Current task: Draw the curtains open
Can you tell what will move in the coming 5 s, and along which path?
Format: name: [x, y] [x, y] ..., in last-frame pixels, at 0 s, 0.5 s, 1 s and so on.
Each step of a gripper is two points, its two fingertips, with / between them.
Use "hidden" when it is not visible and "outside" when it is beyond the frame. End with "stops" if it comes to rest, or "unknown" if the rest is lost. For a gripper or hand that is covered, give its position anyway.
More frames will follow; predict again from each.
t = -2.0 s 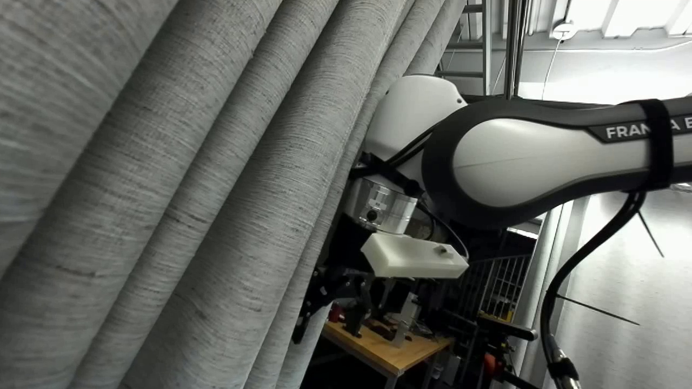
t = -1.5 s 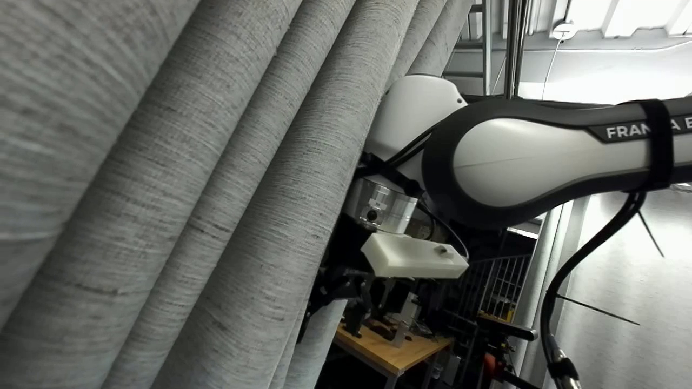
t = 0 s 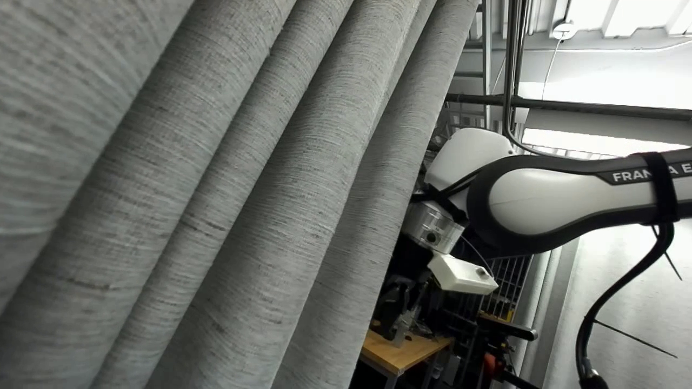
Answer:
black robot gripper: [361, 335]/[368, 333] [364, 316]/[369, 313] [360, 290]/[365, 289] [353, 257]/[357, 257] [351, 226]/[356, 227] [348, 198]/[352, 201] [342, 203]/[346, 206] [336, 208]/[340, 211] [333, 213]/[338, 216] [337, 218]/[341, 220] [343, 224]/[347, 226]

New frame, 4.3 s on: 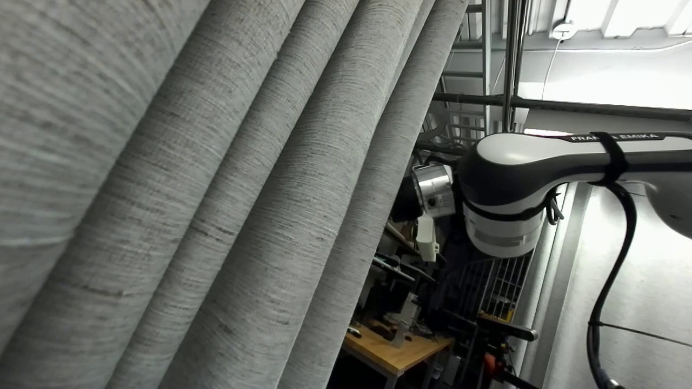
gray fabric curtain: [202, 183] [204, 183] [207, 183] [210, 184] [214, 185] [214, 185] [219, 184] [287, 190] [345, 194] [290, 189] [249, 187]
black robot gripper: [335, 216]/[339, 218] [339, 220]/[343, 222] [347, 229]/[351, 231] [354, 235]/[359, 237] [347, 214]/[351, 217] [315, 150]/[320, 154] [281, 81]/[287, 86] outside outside outside outside

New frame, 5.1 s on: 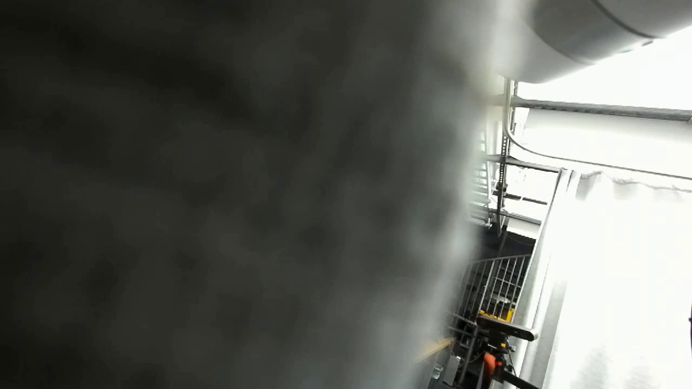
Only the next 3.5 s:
gray fabric curtain: [240, 187] [276, 190] [312, 192] [346, 194] stops

